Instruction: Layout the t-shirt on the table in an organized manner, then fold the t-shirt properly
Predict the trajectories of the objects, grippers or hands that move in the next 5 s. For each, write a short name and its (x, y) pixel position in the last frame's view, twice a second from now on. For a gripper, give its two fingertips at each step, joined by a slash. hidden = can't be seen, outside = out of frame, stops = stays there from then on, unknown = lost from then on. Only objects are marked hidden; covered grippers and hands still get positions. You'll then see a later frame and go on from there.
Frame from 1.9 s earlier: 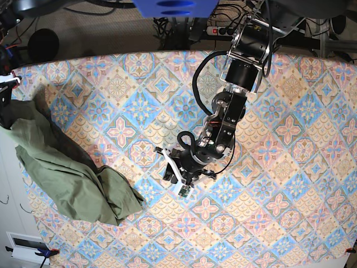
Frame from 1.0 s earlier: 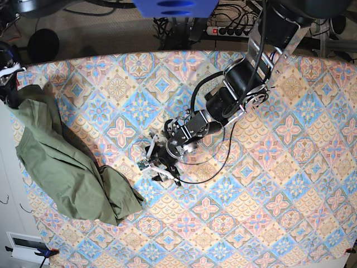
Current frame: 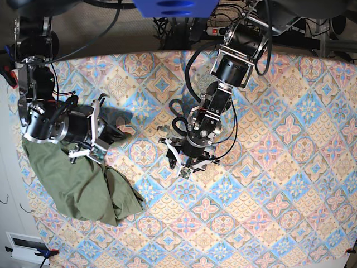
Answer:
green t-shirt: (78, 170) (103, 150) (113, 146) (122, 142) (121, 142) (120, 142) (120, 144) (120, 145) (119, 140) (110, 140) (103, 140)
robot's left gripper: (180, 168)/(167, 163) (188, 161)/(175, 158) (196, 163)/(182, 160) (169, 161)/(153, 157) (157, 154)/(144, 155) (134, 150)/(134, 150) (147, 168)/(146, 168) (154, 150)/(153, 150) (149, 114)/(144, 111) (171, 124)/(160, 113) (156, 133)/(149, 125)
robot's right gripper: (118, 130)/(118, 131) (171, 131)/(170, 132) (159, 108)/(159, 109) (144, 114)/(143, 114) (140, 117)/(139, 118) (120, 114)/(119, 115) (63, 137)/(62, 137) (39, 163)/(38, 163) (16, 161)/(15, 161) (12, 155)/(11, 155) (16, 154)/(15, 154)

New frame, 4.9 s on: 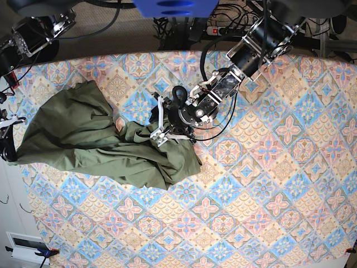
green t-shirt: (105, 140) (98, 142) (142, 154) (152, 135) (158, 123) (158, 121) (158, 121) (156, 128) (154, 156) (143, 203) (155, 231)
robot's left gripper: (158, 132)/(148, 121) (183, 166)/(183, 166) (278, 198)/(278, 198) (276, 143)/(275, 143) (283, 97)/(280, 94) (239, 101)/(235, 99) (230, 102)/(216, 101) (201, 133)/(200, 133) (228, 236)/(228, 236) outside outside
robot's right gripper: (16, 154)/(15, 154) (11, 152)/(10, 152) (1, 148)/(1, 148) outside (4, 134)/(3, 134) (13, 139)/(12, 139) (13, 139)/(12, 139) (13, 139)/(12, 139) (19, 165)/(19, 165) (23, 251)/(23, 251) (2, 224)/(2, 224)

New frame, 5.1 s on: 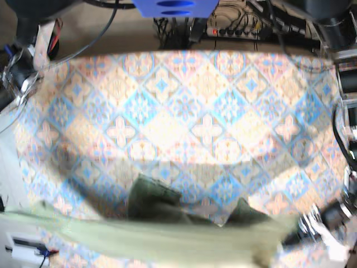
green t-shirt: (162, 233) (157, 154) (156, 145) stops
robot's left gripper: (281, 235)/(280, 235) (258, 118)/(257, 118) (260, 84)/(248, 79) (241, 128)/(229, 127) (227, 149)/(214, 151) (233, 140)/(220, 144) (209, 131)/(205, 131) (232, 145)/(227, 146) (226, 139)/(215, 142) (215, 128)/(204, 129) (234, 142)/(227, 143)
robot's right gripper: (4, 198)/(4, 198) (27, 133)/(27, 133) (30, 119)/(30, 119) (28, 116)/(27, 116) (27, 118)/(27, 118) stops

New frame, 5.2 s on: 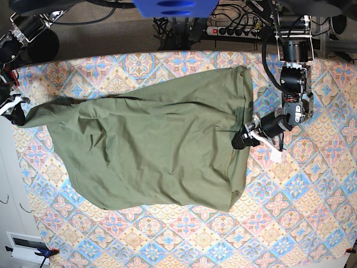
green t-shirt: (156, 143) (156, 143) (154, 148) (145, 168) (139, 179) (139, 178) (138, 177) stops
robot's left gripper: (239, 138)/(232, 140) (218, 132)/(209, 133) (221, 152)/(221, 152) (230, 239)/(230, 239) outside (213, 178)/(205, 182) (188, 189)/(178, 196) (203, 192)/(193, 199) (206, 174)/(197, 182) (190, 173)/(181, 181) (170, 170)/(169, 171)
robot's right gripper: (25, 117)/(24, 117) (25, 118)/(24, 117) (21, 132)/(21, 131) (13, 161)/(13, 161) (8, 223)/(8, 223) (16, 200)/(15, 200) (16, 195)/(15, 195) (15, 187)/(15, 187) (16, 185)/(16, 185) (17, 186)/(16, 186) (11, 173)/(11, 173)

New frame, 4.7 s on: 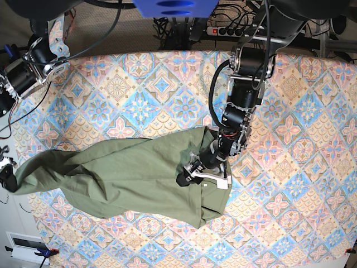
green t-shirt: (137, 176) (136, 176) (134, 174) (132, 172) (131, 171) (131, 171) (131, 170) stops
robot's left gripper: (183, 174)/(175, 181) (167, 149)/(167, 149) (183, 124)/(183, 124) (201, 104)/(201, 104) (193, 142)/(190, 142) (172, 165)/(163, 163) (186, 142)/(179, 140) (201, 123)/(195, 121) (228, 96)/(222, 95) (219, 156)/(213, 158) (210, 171)/(197, 178)
robot's right gripper: (17, 184)/(17, 184) (6, 160)/(5, 160) (4, 148)/(3, 148) (9, 116)/(8, 116) (25, 113)/(24, 113) (34, 105)/(34, 105) (31, 114)/(30, 114) (30, 112)/(30, 112) (31, 111)/(30, 111) (31, 112)/(30, 112) (30, 115)/(29, 115)

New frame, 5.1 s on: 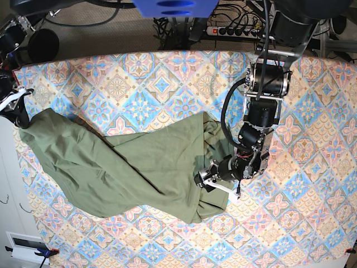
green t-shirt: (131, 168) (131, 168) (131, 168) (136, 169) (146, 175) (160, 187) (175, 205) (185, 230) (177, 235) (190, 236) (197, 236)
robot's left gripper: (208, 171)/(194, 178) (188, 166)/(177, 171) (172, 173)/(172, 174) (192, 206)/(192, 207) (241, 218)/(241, 218) (262, 221)/(262, 221) (289, 247)/(289, 247) outside outside outside outside
robot's right gripper: (29, 119)/(29, 119) (29, 118)/(29, 118) (29, 119)/(29, 119) (14, 139)/(13, 139) (15, 159)/(15, 158) (30, 193)/(29, 192) (38, 238)/(38, 237) outside outside outside outside

